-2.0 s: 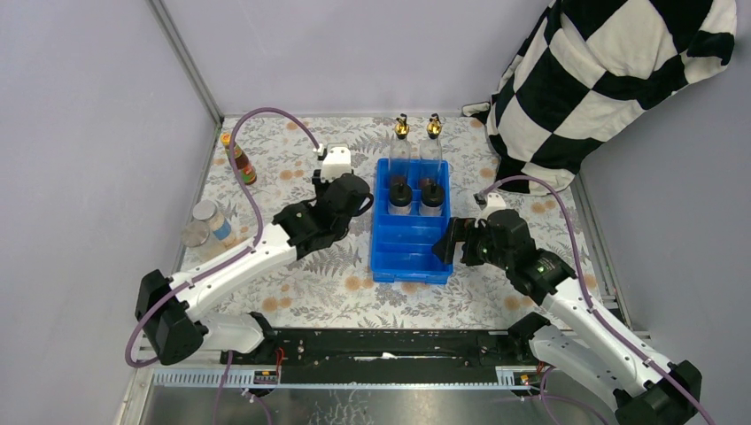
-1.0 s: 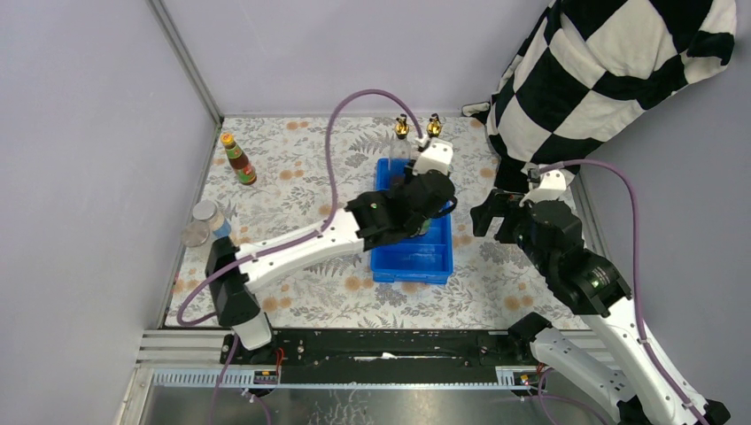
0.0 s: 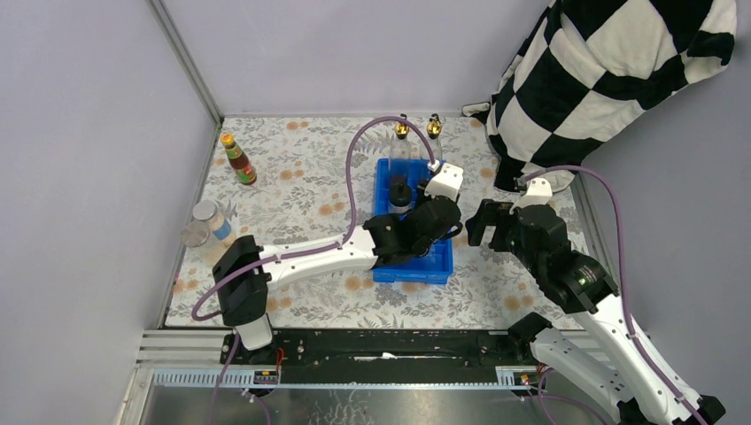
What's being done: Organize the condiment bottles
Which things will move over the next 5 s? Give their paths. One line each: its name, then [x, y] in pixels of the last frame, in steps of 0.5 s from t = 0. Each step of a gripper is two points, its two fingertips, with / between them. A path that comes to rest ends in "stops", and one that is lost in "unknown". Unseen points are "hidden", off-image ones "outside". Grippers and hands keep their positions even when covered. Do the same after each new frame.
robot's left gripper: [430, 201]/[443, 206] [427, 208]/[440, 212] [426, 212]/[439, 216] [427, 213]/[450, 219] [415, 222]/[453, 234] [385, 211]/[427, 220] [324, 176]/[364, 172] [280, 167]/[313, 158] [237, 169]/[266, 153] [229, 175]/[255, 156] [228, 170]/[252, 150]
robot's right gripper: [466, 221]/[501, 222] [463, 224]/[497, 225] [460, 227]/[494, 228] [458, 227]/[492, 228] [457, 228]/[491, 228] [454, 228]/[488, 229] [453, 229]/[486, 230] [454, 229]/[487, 230] [453, 232]/[486, 233] [444, 237]/[476, 236] [439, 238]/[470, 237]

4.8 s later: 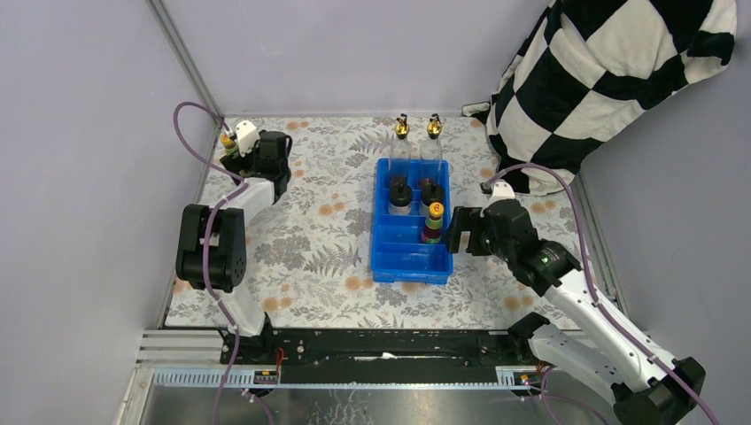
yellow-capped red-label sauce bottle: [241, 161] [241, 161] hidden hidden hidden hidden hidden hidden hidden [377, 210] [391, 216]
robot's left gripper: [230, 176]/[255, 157] [226, 164]/[247, 142] [219, 167]/[236, 144] [216, 161]/[224, 150] [222, 158]/[230, 148] [262, 146]/[274, 138] [316, 161]/[330, 156] [329, 197]/[344, 195] [331, 195]/[349, 194] [358, 182]/[376, 185] [386, 193]/[402, 199]
robot's right gripper: [442, 236]/[474, 236] [435, 238]/[466, 237] [431, 241]/[461, 240] [428, 242]/[458, 241] [426, 243]/[456, 242] [427, 241]/[456, 240] [430, 240]/[460, 239] [437, 244]/[466, 243] stops

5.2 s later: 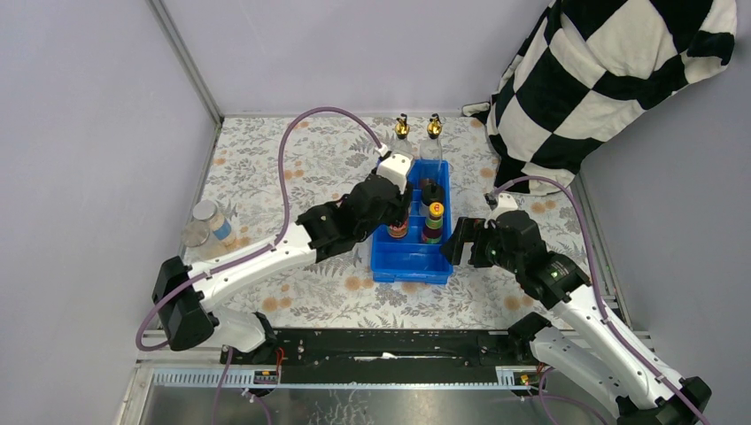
robot's left gripper: [392, 195]/[408, 202] [398, 205]/[413, 213] [401, 202]/[416, 209] [396, 198]/[410, 205] [389, 203]/[404, 209] [390, 209]/[404, 215] [390, 208]/[407, 215] [388, 202]/[411, 210] [390, 202]/[403, 206] [373, 227]/[390, 230] [362, 228]/[380, 231]
robot's right gripper: [440, 248]/[469, 248] [439, 246]/[468, 246] [439, 248]/[468, 248] [439, 248]/[468, 249] [438, 248]/[468, 249] [438, 248]/[467, 248] [438, 250]/[467, 251] [437, 252]/[466, 253] [441, 258]/[460, 260] [445, 257]/[457, 258] [444, 252]/[447, 253]

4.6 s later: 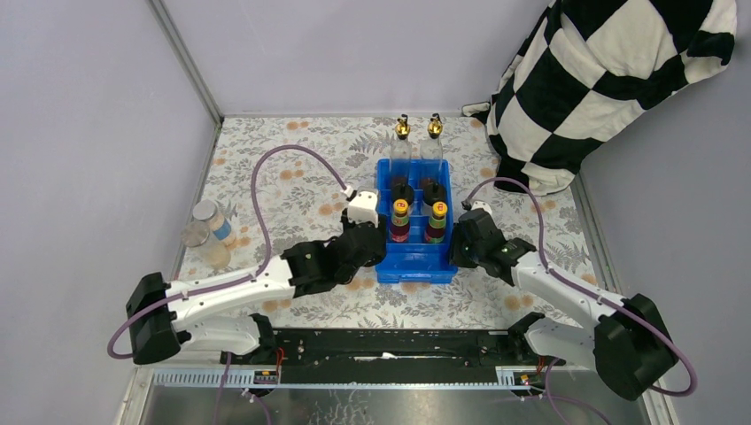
yellow-capped sauce bottle: [437, 223] [428, 209] [419, 196] [410, 182] [410, 180] stops
yellow-capped red-label sauce bottle: [400, 221] [392, 207] [384, 194] [376, 181] [375, 179] stops
blue divided bin: [415, 221] [407, 209] [399, 197] [391, 185] [391, 182] stops
gold-spout glass bottle: [400, 149] [393, 138] [385, 127] [378, 116] [377, 114] stops
gold-spout glass bottle: [432, 149] [423, 138] [415, 127] [406, 115] [406, 113] stops
black-capped shaker: [402, 198] [395, 186] [387, 174] [379, 161] [379, 159] stops
black-capped shaker: [434, 198] [426, 186] [418, 174] [410, 161] [409, 159] stops
robot's left gripper: [368, 230]/[386, 234] [360, 229]/[378, 231] [355, 229]/[374, 231] [355, 230]/[375, 232] [355, 230]/[375, 232] [353, 230]/[376, 233] [341, 226]/[375, 230] [307, 193]/[343, 186] [222, 210]/[247, 184] [202, 234]/[218, 201] [187, 236]/[202, 204]
robot's right gripper: [446, 256]/[453, 257] [441, 249]/[444, 249] [429, 230]/[432, 231] [422, 214]/[425, 214] [423, 209]/[425, 209] [421, 208]/[428, 208] [423, 211]/[451, 214] [435, 206]/[468, 209] [439, 206]/[472, 208] [434, 218]/[466, 218] [430, 222]/[461, 221]

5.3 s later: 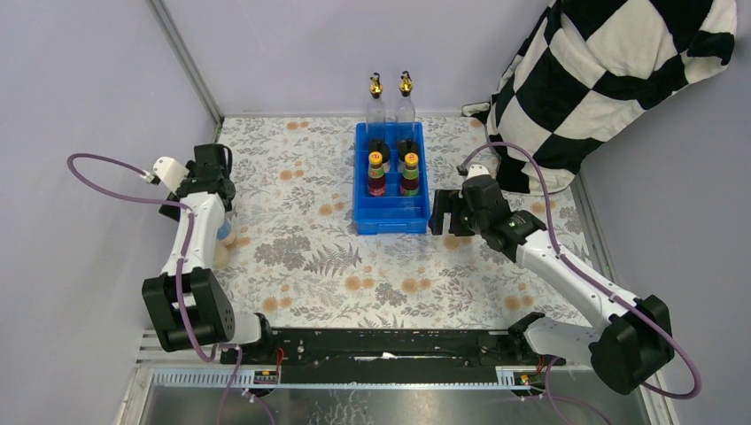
robot's left gripper: [189, 224]/[205, 194] [191, 214]/[210, 185] [194, 202]/[213, 175] [194, 201]/[213, 174] [192, 206]/[211, 178] [192, 208]/[210, 180] [192, 209]/[210, 180] [190, 211]/[208, 182] [201, 224]/[217, 196] [214, 222]/[231, 198] [207, 216]/[224, 191]
robot's right gripper: [429, 223]/[460, 222] [427, 229]/[457, 228] [425, 231]/[455, 230] [426, 237]/[455, 236] [424, 237]/[453, 236] [425, 238]/[453, 237] [424, 239]/[452, 238] [424, 242]/[451, 240] stops

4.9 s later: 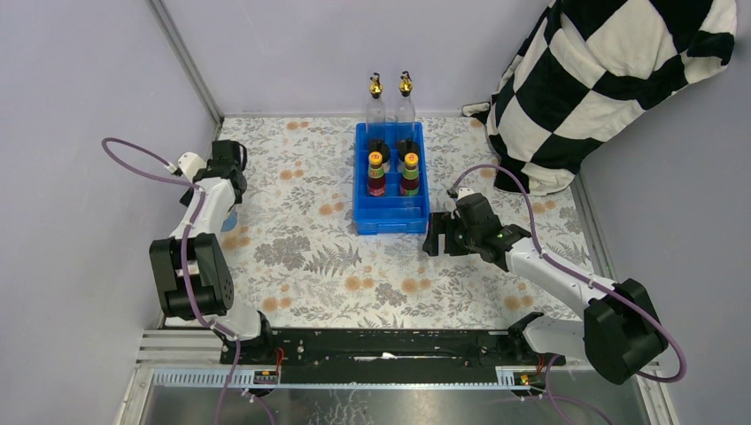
blue-label spice jar: [219, 215] [218, 214] [218, 213] [226, 208] [281, 192] [312, 197] [327, 191] [364, 193] [384, 196] [395, 198] [406, 201]
robot's left gripper: [208, 219]/[226, 195] [201, 211]/[218, 185] [201, 210]/[214, 190] [212, 202]/[225, 186] [269, 184]/[287, 174] [308, 188]/[329, 184] [308, 168]/[331, 164] [348, 169]/[372, 169] [386, 163]/[409, 165] [399, 174]/[421, 176] [396, 184]/[418, 187]
robot's right gripper: [423, 247]/[450, 246] [423, 247]/[450, 246] [423, 248]/[450, 247] [423, 248]/[450, 247] [424, 246]/[452, 244] [430, 238]/[459, 237] [432, 233]/[462, 232] [440, 225]/[470, 224] [465, 215]/[500, 219] stops

